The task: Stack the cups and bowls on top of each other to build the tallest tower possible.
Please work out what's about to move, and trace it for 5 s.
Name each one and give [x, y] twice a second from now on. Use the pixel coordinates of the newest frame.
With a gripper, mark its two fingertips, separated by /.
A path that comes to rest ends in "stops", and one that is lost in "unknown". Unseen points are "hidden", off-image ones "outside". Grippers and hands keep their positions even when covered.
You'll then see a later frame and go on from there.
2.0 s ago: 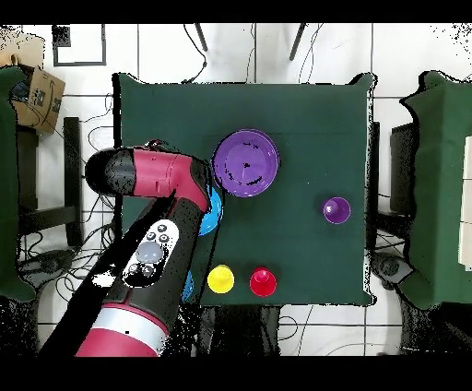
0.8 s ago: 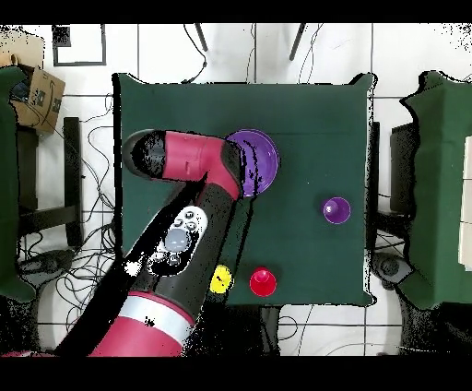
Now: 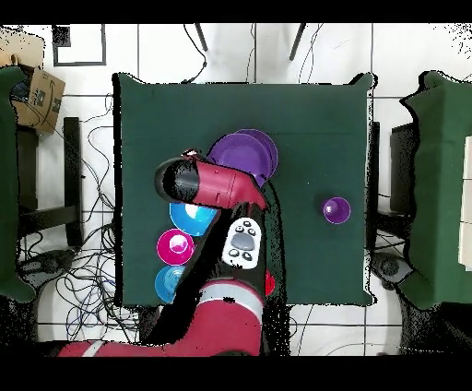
light purple bowl: [239, 167] [192, 159] [181, 127] [185, 123] [192, 131] [192, 135] [192, 135] [201, 130] [221, 105] [216, 101] [214, 101]
large green bowl: hidden [206, 159] [193, 128] [197, 122] [199, 128] [198, 131] [198, 131] [206, 124] hidden hidden hidden
small green bowl: hidden [226, 159] [238, 150] [246, 155] [248, 156] [249, 156] [249, 156] [253, 156] [251, 156] [252, 156] hidden
dark purple bowl: [248, 158] [224, 157] [244, 147] [249, 147] [251, 148] [251, 148] [251, 148] [257, 148] stops
large blue bowl: [196, 209] [192, 218] stops
pink cup: [175, 246] [165, 250] stops
gripper: [202, 159]/[212, 170] [173, 178]/[183, 188] [144, 190]/[155, 200] [132, 193]/[144, 203] [131, 189]/[144, 199] [134, 174]/[146, 184] [167, 145]/[179, 153] [207, 127]/[219, 134] [221, 113]/[233, 120] [222, 100]/[234, 108] [221, 95]/[233, 102]

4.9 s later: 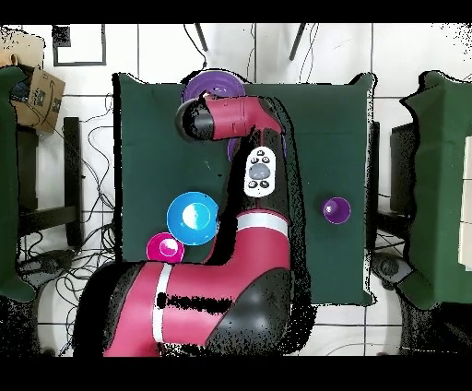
light purple bowl: [214, 101] [213, 101] [209, 91] [207, 82] [204, 76] [201, 75] [197, 90] [197, 110] [187, 121] [190, 111] [193, 108]
gripper: [221, 96]/[233, 103] [219, 94]/[231, 101] [212, 82]/[224, 89] [206, 71]/[219, 77] [204, 64]/[217, 71] [201, 65]/[214, 72] [199, 74]/[211, 83] [186, 130]/[197, 138] [183, 146]/[194, 155] [178, 158]/[189, 167] [164, 165]/[175, 173]

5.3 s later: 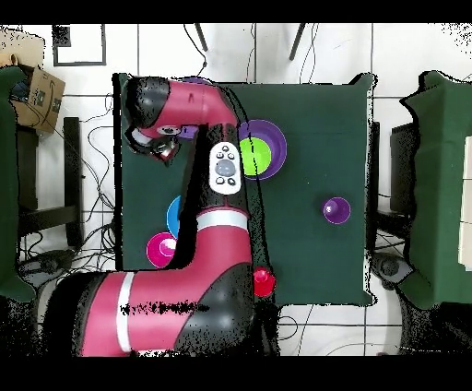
gripper: [153, 149]/[165, 158] [120, 108]/[135, 117] [100, 91]/[117, 101] [112, 67]/[130, 78] [135, 67]/[151, 77] [150, 76]/[166, 86] [164, 82]/[179, 90] [176, 84]/[191, 91] [184, 81]/[198, 87] [198, 78]/[211, 84] [196, 74]/[210, 80]

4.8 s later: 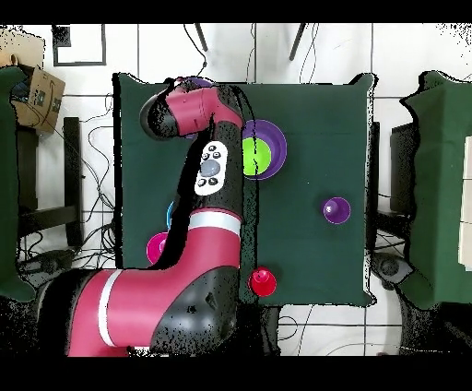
light purple bowl: [193, 108] [190, 108] [189, 108] [189, 108] [189, 108] [184, 127] [185, 132] [186, 130] [187, 130] [192, 129] [204, 128]
gripper: [197, 77]/[211, 83] [194, 65]/[208, 71] [190, 68]/[204, 74] [186, 85]/[199, 91] [175, 103]/[188, 110] [173, 131]/[184, 138] [172, 136]/[183, 143] [172, 133]/[183, 140] [172, 133]/[184, 140] [186, 135]/[198, 143] [215, 127]/[227, 136]

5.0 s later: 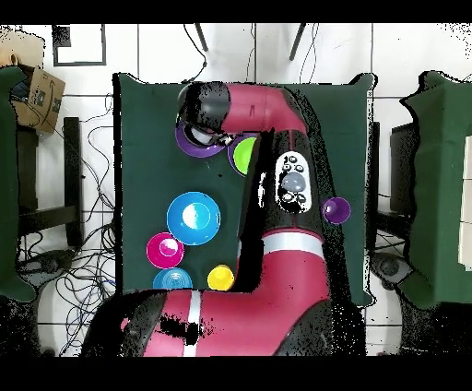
gripper: [213, 128]/[225, 137] [219, 127]/[231, 136] [217, 128]/[229, 138] [215, 129]/[228, 139] [200, 101]/[214, 111] [177, 81]/[191, 91] [166, 90]/[181, 99] [171, 99]/[184, 107] [166, 102]/[179, 111] [159, 94]/[173, 103] [154, 86]/[170, 96]

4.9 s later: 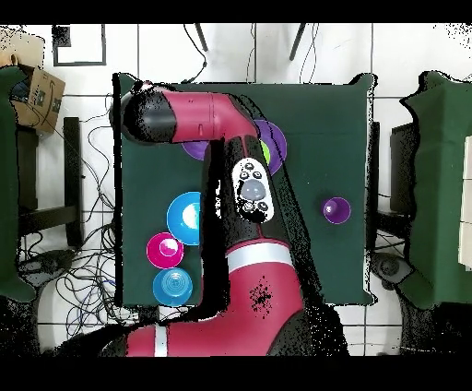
gripper: [156, 88]/[171, 98] [158, 88]/[173, 98] [183, 100]/[197, 111] [214, 124]/[226, 134] [212, 132]/[224, 141] [187, 130]/[201, 139] [171, 121]/[186, 130] [178, 117]/[192, 127] [186, 109]/[199, 118] [188, 107]/[200, 116] [183, 108]/[196, 117]

